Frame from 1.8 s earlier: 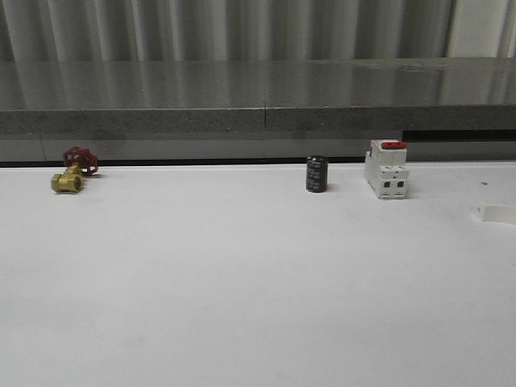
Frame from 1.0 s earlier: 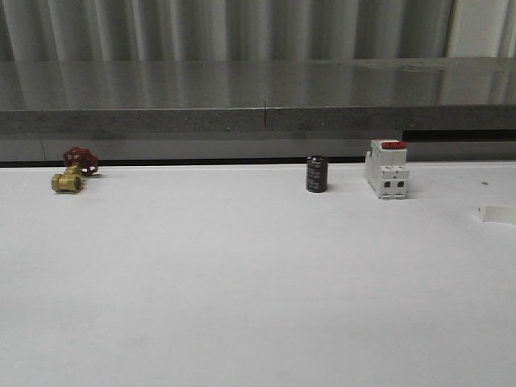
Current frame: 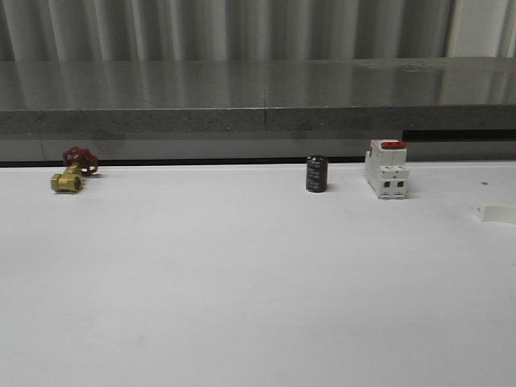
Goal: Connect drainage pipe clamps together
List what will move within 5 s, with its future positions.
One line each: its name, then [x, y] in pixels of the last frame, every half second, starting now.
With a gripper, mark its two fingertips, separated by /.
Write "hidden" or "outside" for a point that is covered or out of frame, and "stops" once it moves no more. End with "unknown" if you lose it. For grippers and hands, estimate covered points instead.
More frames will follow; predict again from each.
white half-ring pipe clamp: hidden hidden hidden hidden hidden hidden hidden [66, 174] [125, 229] [131, 257] [133, 258]
robot's left gripper: outside outside outside outside outside outside outside [25, 183]/[43, 182] [84, 252]/[101, 252] [80, 235]/[119, 235] outside

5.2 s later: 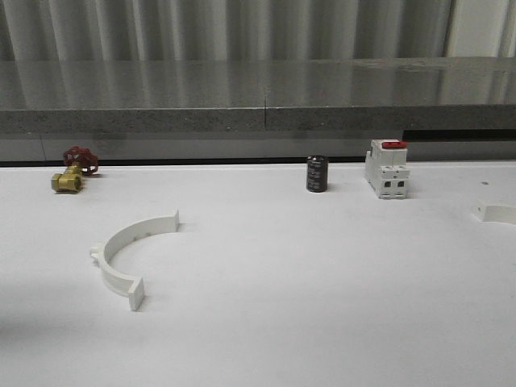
white half-ring pipe clamp: [500, 214] [500, 214] [500, 214] [500, 214] [500, 214] [500, 213] [498, 212] [494, 157] [418, 170] [326, 204] [235, 239]
robot's right gripper: outside outside outside outside outside outside outside outside [491, 191]/outside [364, 201]/[387, 203] [261, 242]/[281, 244]

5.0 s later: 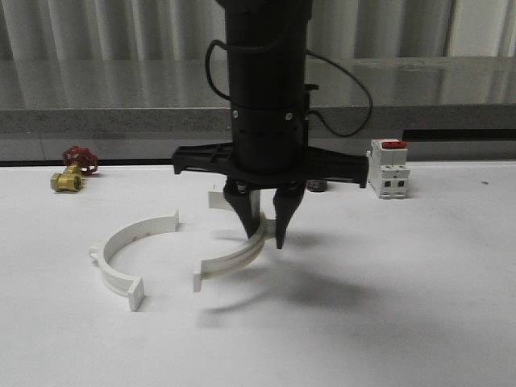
white half-ring pipe clamp: [235, 239] [201, 257] [185, 262] stops
robot's right gripper: [261, 242]/[281, 244] [223, 256]/[241, 259] [208, 263]/[230, 268] [206, 220]/[247, 221] [325, 133]/[325, 133] outside outside outside outside outside outside

